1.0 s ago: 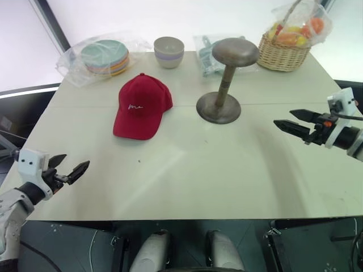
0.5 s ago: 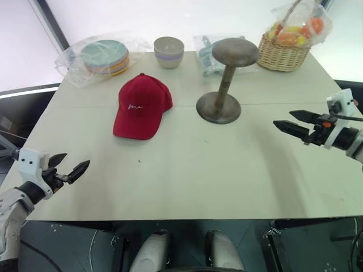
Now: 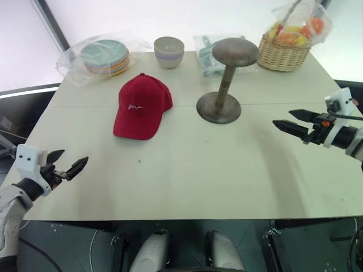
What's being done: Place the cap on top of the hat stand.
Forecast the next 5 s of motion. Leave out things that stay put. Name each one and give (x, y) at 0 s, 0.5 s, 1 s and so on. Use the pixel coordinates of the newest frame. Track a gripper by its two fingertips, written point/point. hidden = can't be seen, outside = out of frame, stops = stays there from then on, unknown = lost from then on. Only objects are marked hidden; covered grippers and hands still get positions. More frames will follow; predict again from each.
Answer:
red baseball cap: (141, 107) (141, 107) (141, 107) (141, 107) (141, 99) (141, 86) (180, 68) (219, 50) (233, 52) (232, 60) (230, 68)
left gripper: (65, 150)/(88, 157) (63, 145)/(87, 156) (89, 134)/(105, 150) (116, 123)/(122, 143) (131, 112)/(133, 127) (140, 99)/(138, 105) (180, 77)/(178, 83) (219, 54)/(218, 61) (239, 54)/(237, 60) (234, 63)/(233, 70) (230, 73)/(229, 80)
right gripper: (272, 121)/(288, 112) (247, 124)/(258, 109) (242, 125)/(251, 108) (236, 127)/(245, 108) (236, 124)/(246, 105) (237, 120)/(248, 101) (265, 106)/(282, 88) (294, 91)/(315, 75) (310, 84)/(334, 69) stops

